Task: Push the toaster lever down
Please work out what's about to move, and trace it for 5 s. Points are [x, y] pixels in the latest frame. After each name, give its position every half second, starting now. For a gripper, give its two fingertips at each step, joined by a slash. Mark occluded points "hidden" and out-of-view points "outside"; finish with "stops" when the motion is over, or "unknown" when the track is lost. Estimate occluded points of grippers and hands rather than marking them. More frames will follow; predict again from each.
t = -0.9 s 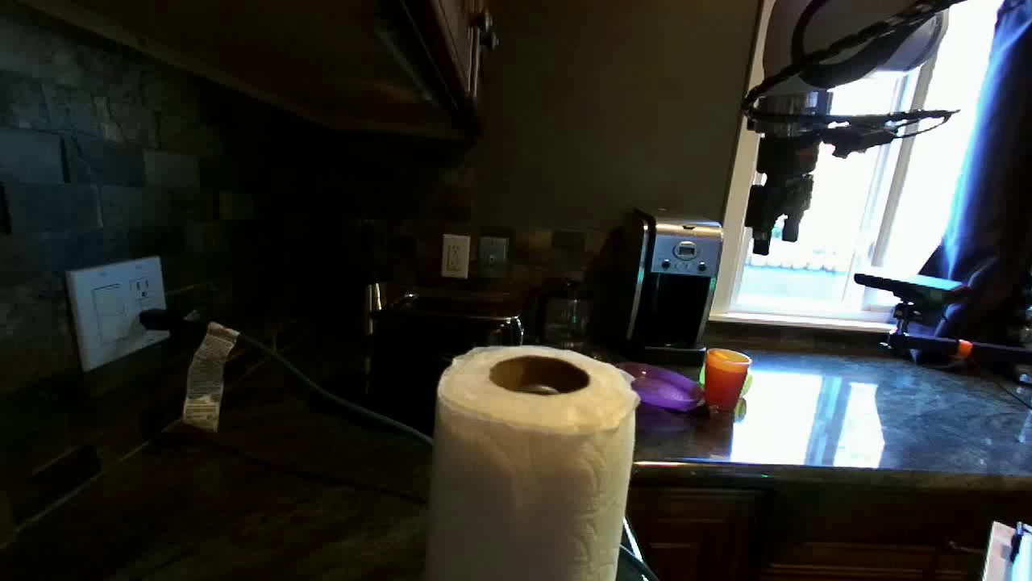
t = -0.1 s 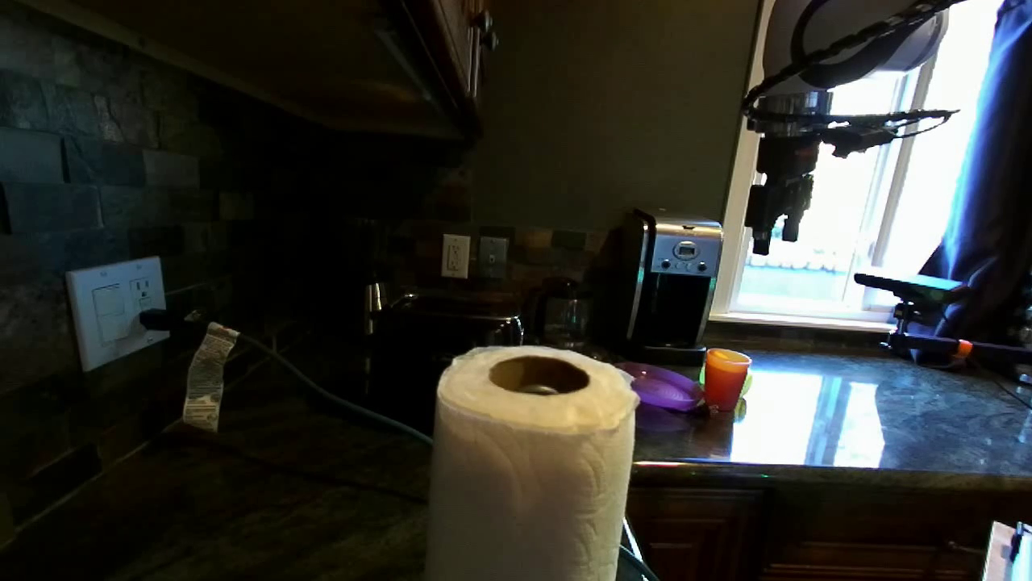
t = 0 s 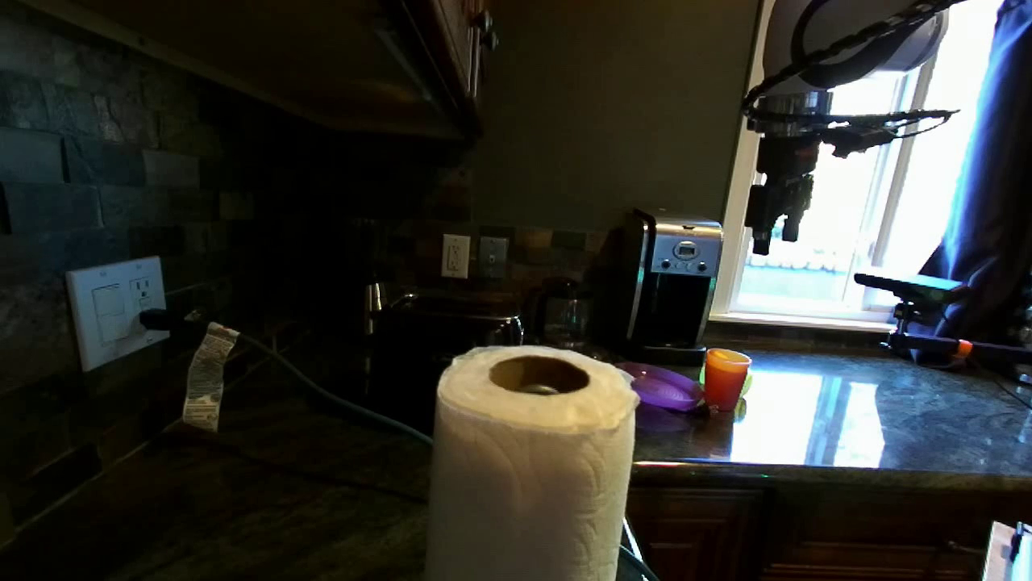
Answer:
gripper: [789, 241]/[763, 254] [789, 241]/[763, 254] [767, 237]/[744, 250] [673, 224]/[661, 235] [613, 257]/[618, 274] [591, 272]/[603, 290] [580, 284]/[587, 299] [558, 311]/[558, 318] [532, 318]/[532, 318] [530, 339]/[530, 339] [526, 350]/[526, 350]

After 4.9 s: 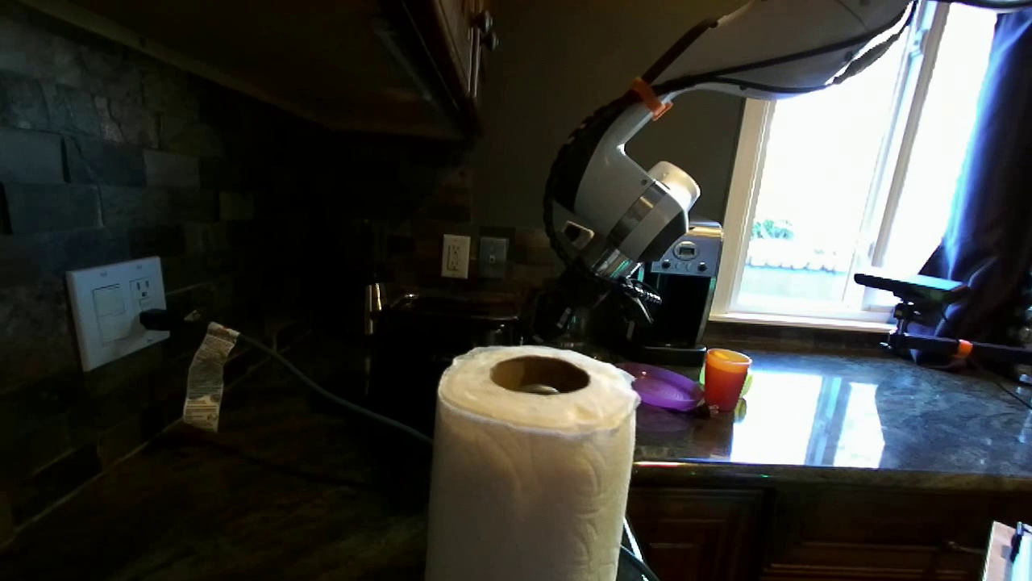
gripper: [527, 349]/[527, 349] [524, 364]/[524, 364] [524, 368]/[524, 368] [524, 370]/[524, 371] [524, 371]/[524, 371] [529, 373]/[529, 374] [533, 376]/[533, 377] [526, 360]/[526, 361] [522, 349]/[522, 350] [559, 342]/[559, 342] [599, 331]/[603, 337]

